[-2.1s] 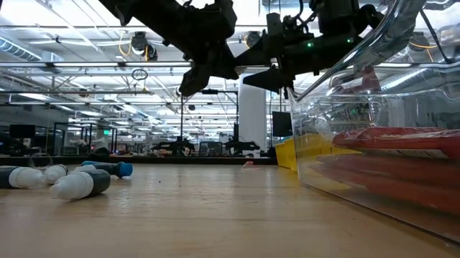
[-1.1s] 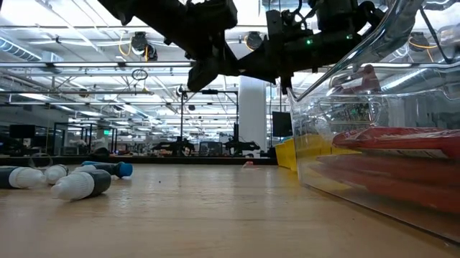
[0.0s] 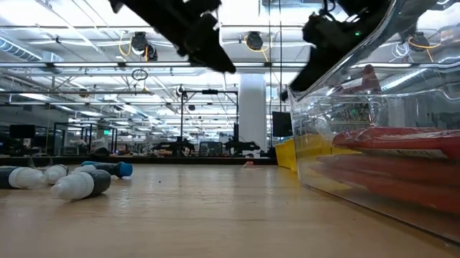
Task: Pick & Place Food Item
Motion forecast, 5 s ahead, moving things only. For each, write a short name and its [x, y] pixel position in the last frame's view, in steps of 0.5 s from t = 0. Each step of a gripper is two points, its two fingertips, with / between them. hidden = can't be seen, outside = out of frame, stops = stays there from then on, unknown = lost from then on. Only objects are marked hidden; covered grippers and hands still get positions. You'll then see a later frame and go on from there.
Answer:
dark bottle with blue cap: [108, 169] [108, 169] [108, 169] [108, 169] [108, 169] [108, 169] [108, 169] [118, 162] [172, 121] [228, 65] [227, 67]
robot's left gripper: [226, 69]/[235, 70] [231, 110]/[240, 107] [236, 111]/[245, 108] [204, 121]/[206, 116] [140, 143]/[129, 141] [105, 167]/[81, 170] [115, 176]/[93, 180] [114, 176]/[105, 178] [185, 118]/[184, 120] [230, 65]/[230, 68] [229, 67]/[229, 70]
robot's right gripper: [291, 86]/[292, 88] [334, 124]/[334, 125] [337, 126]/[336, 129] [327, 120]/[327, 123] [305, 100]/[305, 104] [306, 101]/[305, 104] [306, 101]/[305, 104] [306, 100]/[305, 104] [293, 85]/[293, 91] [270, 58]/[270, 72] [234, 50]/[239, 69]

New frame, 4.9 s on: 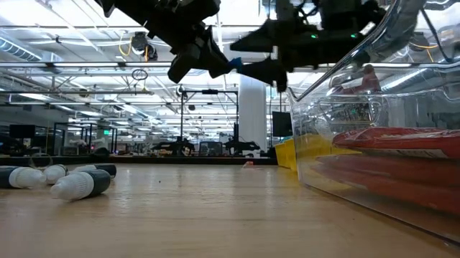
dark bottle with blue cap: [227, 67] [226, 67] [226, 67] [226, 67] [225, 68] [225, 69] [233, 73] [266, 75] hidden hidden hidden
robot's left gripper: [230, 67]/[229, 70] [228, 68]/[228, 71] [228, 68]/[227, 71] [228, 69]/[228, 72] [228, 69]/[228, 72] [228, 70]/[227, 73] [221, 54]/[226, 66] [213, 78]/[220, 81] [213, 80]/[219, 74] [217, 69]/[220, 61] [218, 70]/[221, 59]
robot's right gripper: [239, 50]/[243, 69] [227, 62]/[231, 75] [228, 59]/[232, 71] [228, 51]/[231, 65] [229, 58]/[231, 67] [230, 64]/[231, 70] [232, 63]/[233, 67] [267, 64]/[267, 68] [320, 101]/[319, 104] [325, 110]/[324, 113] [324, 103]/[321, 110]

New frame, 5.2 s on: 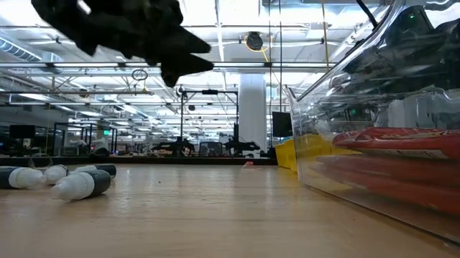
dark bottle with white cap: [16, 178] [16, 178] [16, 178] [31, 171] [108, 135] [185, 99] [234, 77] [234, 77] [236, 73] [237, 72] [247, 75]
white-capped bottle with purple label: [55, 174] [55, 174] [56, 174] [66, 175] [112, 173] [158, 171] [188, 170] stops
robot's left gripper: [214, 63]/[212, 47] [79, 120]/[53, 104] [37, 159]/outside [33, 196]/outside [65, 175]/[48, 177] [214, 90]/[211, 95] [238, 75]/[237, 82] [239, 75]/[238, 82] [242, 72]/[241, 78] [244, 69]/[243, 75] [239, 63]/[242, 72]
robot's right gripper: [324, 102]/[320, 110] [324, 102]/[320, 110] [324, 101]/[320, 109] [324, 102]/[320, 109] [324, 102]/[320, 109] [312, 79]/[311, 89] [305, 60]/[304, 70] [259, 70]/[262, 80] [243, 62]/[248, 79] [245, 69]/[247, 75] [245, 71]/[246, 75]

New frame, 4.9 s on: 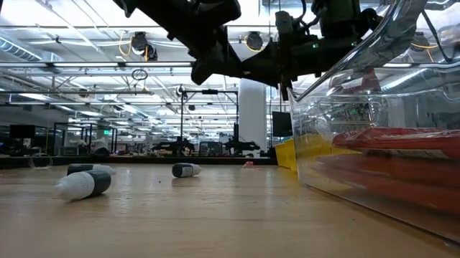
dark bottle with white cap: [238, 72] [281, 91] [324, 109] [326, 133] hidden hidden hidden hidden hidden hidden hidden
white-capped bottle with purple label: [187, 170] [187, 170] [187, 170] [187, 170] [187, 170] [187, 170] [187, 170] [195, 170] [201, 170] [216, 152] [242, 87]
robot's left gripper: [242, 65]/[243, 73] [236, 67]/[240, 71] [240, 85]/[243, 79] [237, 88]/[240, 83] [237, 89]/[240, 84] [199, 132]/[196, 127] [184, 157]/[186, 153] [188, 176]/[191, 174] [198, 172]/[195, 176] [214, 148]/[214, 151] [243, 81]/[243, 85]
robot's right gripper: [245, 70]/[246, 74] [260, 73]/[261, 76] [310, 110]/[309, 112] [315, 135]/[315, 136] [314, 136]/[313, 139] [313, 132]/[312, 135] [308, 76]/[306, 83] [310, 70]/[308, 76] [310, 72]/[308, 79] [308, 70]/[307, 77] [295, 62]/[294, 70]

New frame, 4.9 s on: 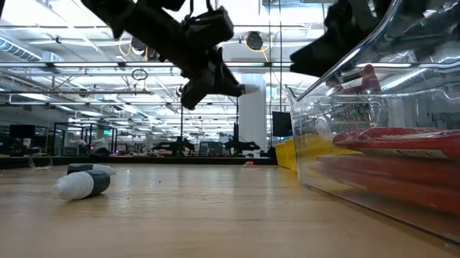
white-capped bottle with purple label: [241, 90] [249, 77] [250, 75] [252, 75] [267, 75] [288, 75] hidden hidden hidden hidden hidden
robot's left gripper: [239, 87]/[239, 92] [246, 74]/[247, 79] [248, 72]/[248, 77] [248, 73]/[249, 77] [234, 58]/[240, 69] [195, 48]/[198, 35] [167, 76]/[171, 61] [167, 79]/[171, 65] [167, 80]/[171, 65] [135, 125]/[127, 112] [98, 183]/[80, 184]
robot's right gripper: [292, 57]/[291, 66] [274, 65]/[276, 78] [252, 66]/[255, 80] [254, 72]/[254, 76] [260, 70]/[261, 74] [304, 82]/[302, 85] [326, 120]/[324, 121] [333, 130]/[330, 131] [323, 113]/[318, 117] [320, 108]/[315, 112] [320, 107]/[315, 111]

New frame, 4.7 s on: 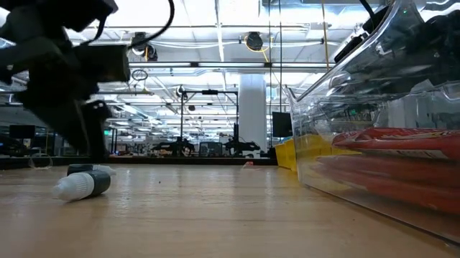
dark bottle with white cap: [91, 171] [94, 171] [116, 160] [190, 101] [234, 53] [247, 70] [252, 76] [256, 74] [263, 70] [268, 66] hidden
robot's left gripper: [108, 153]/[91, 144] [100, 184]/[83, 187] [100, 183]/[94, 185] [200, 94]/[200, 99] [235, 54]/[236, 58] [252, 74]/[252, 81] [252, 73]/[252, 80] [252, 73]/[252, 80] [247, 75]/[251, 87] [241, 68]/[247, 67] [250, 102]/[257, 100]
robot's right gripper: [320, 107]/[315, 111] [320, 108]/[315, 111] [320, 108]/[315, 111] [308, 83]/[305, 91] [289, 65]/[289, 77] [258, 62]/[261, 79] [256, 65]/[259, 76] [258, 74]/[259, 78] [258, 74]/[259, 77] [275, 59]/[275, 62] [321, 96]/[320, 98]

